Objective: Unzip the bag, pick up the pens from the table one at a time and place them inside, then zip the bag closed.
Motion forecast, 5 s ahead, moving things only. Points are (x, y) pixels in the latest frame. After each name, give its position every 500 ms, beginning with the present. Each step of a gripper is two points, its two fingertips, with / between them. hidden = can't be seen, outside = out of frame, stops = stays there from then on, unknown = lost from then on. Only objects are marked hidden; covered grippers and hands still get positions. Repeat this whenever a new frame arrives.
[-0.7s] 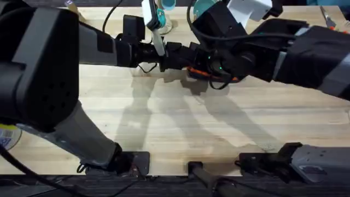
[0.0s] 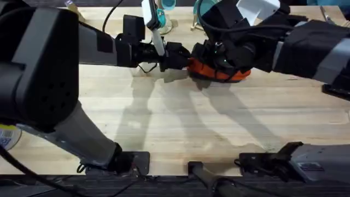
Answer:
robot's left gripper: (192, 57)/(192, 57) (192, 57)/(192, 57) (192, 57)/(192, 57) (193, 57)/(193, 57) (193, 58)/(193, 58) (193, 57)/(193, 57) (193, 58)/(193, 58) (193, 57)/(193, 57) (193, 57)/(193, 57) (191, 49)/(195, 62) (187, 48)/(195, 66)
robot's right gripper: (201, 58)/(217, 64) (208, 58)/(214, 61) (211, 60)/(211, 60) (216, 56)/(216, 56) (235, 58)/(235, 58) (253, 60)/(253, 60) (271, 66)/(271, 66) (268, 86)/(268, 86) (267, 88)/(269, 90) (254, 71)/(276, 85) (258, 63)/(284, 74)

